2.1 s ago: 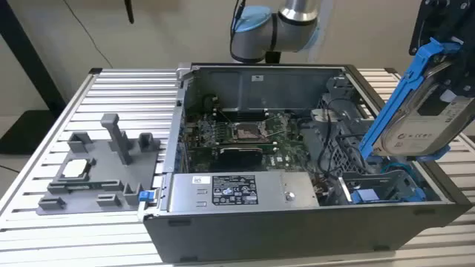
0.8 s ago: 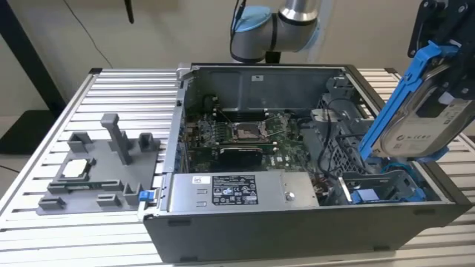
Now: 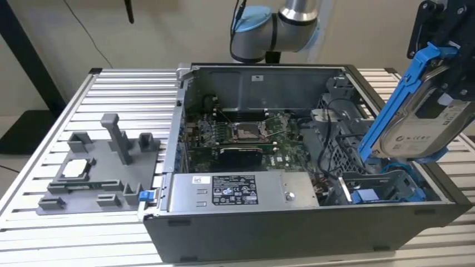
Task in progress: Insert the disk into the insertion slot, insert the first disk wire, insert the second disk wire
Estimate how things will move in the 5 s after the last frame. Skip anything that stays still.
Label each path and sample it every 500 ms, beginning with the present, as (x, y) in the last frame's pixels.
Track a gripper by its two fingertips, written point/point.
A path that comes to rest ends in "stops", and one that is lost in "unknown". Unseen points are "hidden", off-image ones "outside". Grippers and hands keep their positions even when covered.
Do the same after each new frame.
hard disk in blue caddy: (418, 108) (415, 112) (413, 115) (411, 118) (408, 122) (407, 124) (406, 125) (405, 126) stops
gripper: (417, 110)/(417, 110) (416, 110)/(416, 110) (414, 114)/(414, 114) (411, 119)/(411, 119) (408, 123)/(408, 123) (405, 127)/(405, 127) (405, 128)/(405, 128) (404, 128)/(404, 128) stops

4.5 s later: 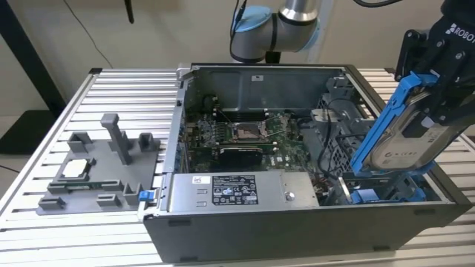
hard disk in blue caddy: (405, 128) (403, 129) (402, 131) (400, 133) (399, 136) (397, 139) (394, 143) (392, 147) (392, 147) (390, 150) (388, 154)
gripper: (404, 129)/(404, 129) (403, 131)/(403, 131) (401, 133)/(401, 133) (400, 135)/(400, 135) (398, 137)/(398, 137) (396, 139)/(396, 139) (393, 144)/(393, 144) (391, 147)/(391, 147) (393, 146)/(393, 146) (390, 149)/(390, 149) (388, 152)/(388, 152)

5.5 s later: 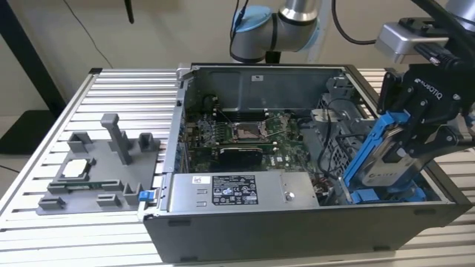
hard disk in blue caddy: (386, 158) (384, 161) (380, 168) (376, 177) (364, 202) stops
gripper: (385, 155)/(385, 155) (382, 159)/(382, 159) (381, 160)/(381, 160) (371, 133)/(403, 179) (372, 131)/(404, 177) (375, 125)/(409, 171) (375, 124)/(409, 171) (372, 120)/(404, 165) (368, 116)/(399, 159) (364, 115)/(393, 157) (369, 140)/(369, 140)

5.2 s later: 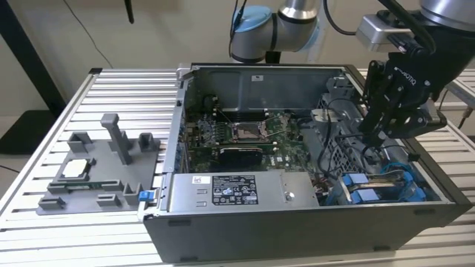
gripper: (368, 139)/(368, 139) (367, 138)/(367, 138) (367, 138)/(367, 138) (367, 138)/(367, 138) (367, 139)/(367, 139) (368, 140)/(368, 140) (371, 143)/(371, 143) (374, 148)/(374, 148) (376, 152)/(376, 152) (378, 156)/(378, 156) (380, 161)/(380, 161)

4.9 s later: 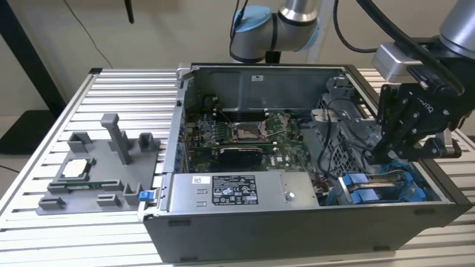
gripper: (379, 160)/(379, 160) (381, 164)/(381, 164) (381, 167)/(381, 167) (381, 170)/(381, 170) (381, 172)/(381, 172) (381, 173)/(381, 173) (383, 174)/(383, 174) (392, 174)/(392, 174) (397, 174)/(397, 174) stops

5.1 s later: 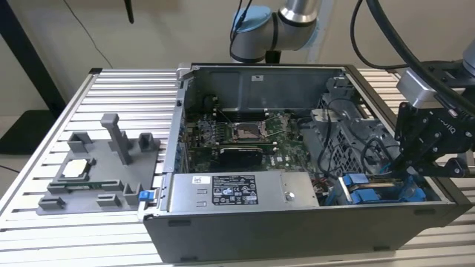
gripper: (399, 175)/(399, 175) (399, 175)/(399, 175) (399, 175)/(399, 175) (396, 172)/(396, 172) (393, 172)/(393, 172) (392, 173)/(392, 173) (391, 173)/(391, 173) (390, 174)/(390, 174) (388, 176)/(388, 176) (379, 151)/(407, 196) (386, 140)/(416, 186)

